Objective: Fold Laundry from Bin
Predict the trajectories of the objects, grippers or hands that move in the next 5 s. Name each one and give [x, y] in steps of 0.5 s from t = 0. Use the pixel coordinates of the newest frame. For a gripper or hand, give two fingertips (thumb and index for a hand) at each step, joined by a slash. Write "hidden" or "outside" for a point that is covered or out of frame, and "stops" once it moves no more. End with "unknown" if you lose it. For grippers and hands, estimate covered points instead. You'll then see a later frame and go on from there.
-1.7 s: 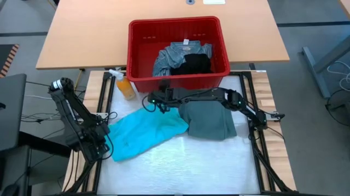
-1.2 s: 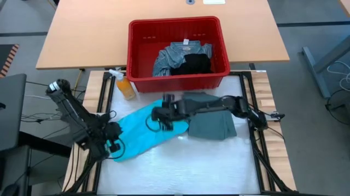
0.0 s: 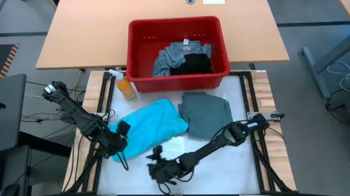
turquoise shorts: [145, 130] [145, 130] [145, 130] [145, 130] [148, 137] [151, 147] [153, 151] [153, 150] [153, 149] [154, 148] [156, 147]
robot's left gripper: [127, 139]/[121, 147] [122, 133]/[117, 141] [123, 132]/[118, 140] [123, 132]/[118, 140] [123, 132]/[119, 140] [125, 135]/[120, 143] [127, 152]/[121, 161] [124, 171]/[117, 178] [123, 169]/[116, 174] [125, 161]/[120, 165] [126, 164]/[126, 164]
robot's right gripper: [147, 164]/[146, 156] [137, 161]/[136, 153] [142, 150]/[141, 143] [143, 152]/[142, 145] [146, 163]/[146, 163] [164, 170]/[164, 170] [165, 171]/[163, 165] [166, 173]/[164, 163] [169, 175]/[167, 165] [169, 183]/[168, 173] outside/[162, 193]

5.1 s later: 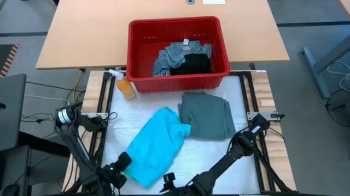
turquoise shorts: [157, 146] [156, 148] [154, 151] [154, 151] [154, 151] [154, 151] [155, 151] [155, 151] [153, 154] [151, 157] [151, 157]
robot's left gripper: [126, 166]/[126, 166] [122, 171]/[122, 171] [122, 171]/[122, 171] [122, 168]/[117, 175] [122, 169]/[116, 177] [124, 166]/[119, 172] [124, 166]/[123, 168] [122, 175]/[122, 175] [117, 184]/[117, 184] [119, 187]/[119, 187] [119, 181]/[119, 181]
robot's right gripper: outside/[160, 192] outside/[153, 186] [154, 184]/[154, 173] [148, 181]/[148, 170] [149, 182]/[148, 171] [148, 184]/[148, 173] [148, 185]/[147, 174] [153, 175]/[153, 167] [143, 163]/[143, 163] [148, 157]/[148, 157] [155, 152]/[155, 152]

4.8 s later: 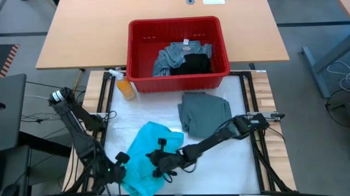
turquoise shorts: [150, 158] [152, 154] [154, 150] [156, 152] [158, 144] [158, 142] [158, 139] stops
robot's left gripper: [120, 182]/[120, 182] [125, 173]/[125, 173] [136, 161]/[136, 161] [145, 155]/[145, 155] [150, 139]/[149, 139] [151, 133]/[151, 133] [152, 129]/[152, 130] [151, 120]/[148, 125] [147, 138]/[145, 142] [140, 139]/[139, 142] [142, 145]/[140, 149]
robot's right gripper: [146, 155]/[146, 155] [165, 154]/[165, 153] [166, 157]/[166, 157] [171, 166]/[171, 166] [183, 153]/[183, 152] [172, 152]/[172, 151] [164, 134]/[165, 134] [166, 130]/[166, 129] [170, 122]/[171, 122] [175, 127]/[176, 125] [178, 141]/[185, 134]

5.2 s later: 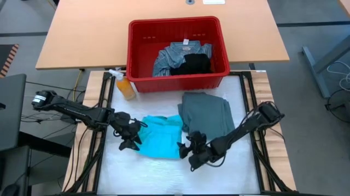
turquoise shorts: [159, 137] [158, 136] [157, 135] [157, 134] [163, 133] [191, 111] [206, 115] [208, 114] stops
robot's left gripper: [142, 144]/[140, 150] [139, 129]/[141, 134] [140, 128]/[143, 133] [146, 133]/[146, 133] [159, 134]/[159, 134] [186, 115]/[186, 115] [200, 113]/[200, 113] [200, 108]/[201, 110] [196, 102]/[198, 106] [203, 106]/[204, 111] [196, 101]/[197, 106]
robot's right gripper: [176, 142]/[186, 136] [171, 142]/[180, 138] [170, 141]/[179, 136] [170, 139]/[173, 137] [173, 132]/[174, 132] [203, 111]/[204, 111] [222, 115]/[223, 114] [225, 113]/[227, 112] [229, 110]/[234, 107] [215, 105]/[219, 102] [220, 101]/[220, 100]

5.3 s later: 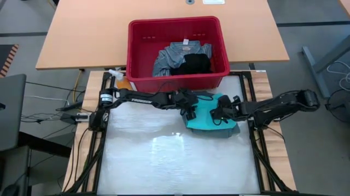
black garment: [193, 65] [193, 65] [193, 65] [193, 65] [193, 65] [193, 65] [195, 65] [196, 59] [203, 51] [205, 49] [197, 52]
blue striped shirt: [179, 58] [179, 58] [179, 58] [179, 58] [179, 58] [178, 59] [176, 62] [176, 57] [180, 46] [181, 43] [173, 46]
hand on the right: outside outside outside outside [189, 172]/[201, 165] [191, 176]/[203, 168] [197, 184]/[205, 177] [197, 177]/[205, 172] outside outside outside
robot's left gripper: [195, 100]/[196, 105] [189, 96]/[191, 102] [173, 63]/[176, 69] [161, 52]/[164, 55] [155, 55]/[158, 58] [159, 62]/[162, 67] [160, 69]/[163, 74] [153, 69]/[157, 75] [150, 72]/[153, 77] [152, 79]/[155, 84] [179, 80]/[181, 86]
robot's right gripper: [218, 102]/[218, 102] [216, 91]/[217, 91] [203, 79]/[203, 78] [196, 49]/[197, 48] [177, 44]/[180, 41] [180, 63]/[186, 58] [182, 74]/[184, 71] [182, 44]/[182, 43] [197, 26]/[197, 24] [191, 22]/[192, 20] [181, 28]/[182, 27]

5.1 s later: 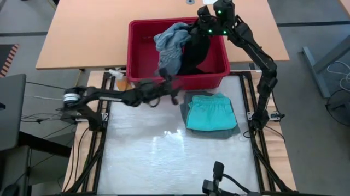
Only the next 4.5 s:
black garment: [196, 52] [198, 54] [198, 54] [197, 56] [183, 68] [160, 89] [137, 128] [143, 160] [141, 160] [140, 160]
blue striped shirt: [172, 46] [174, 49] [174, 49] [182, 51] [190, 60] [190, 61] [184, 61] stops
robot's left gripper: [183, 76]/[186, 82] [193, 62]/[198, 73] [190, 61]/[191, 62] [189, 60]/[189, 60] [173, 50]/[173, 50] [131, 82]/[131, 82] [110, 144]/[110, 144] [138, 158]/[138, 158] [120, 161]/[120, 161] [122, 159]/[122, 159]
robot's right gripper: [181, 29]/[182, 28] [186, 32]/[187, 30] [186, 34]/[187, 32] [196, 28]/[199, 25] [203, 27]/[206, 19] [230, 74]/[218, 58] [213, 128]/[201, 113] [193, 158]/[190, 142] [164, 150]/[166, 138] [155, 127]/[160, 119]

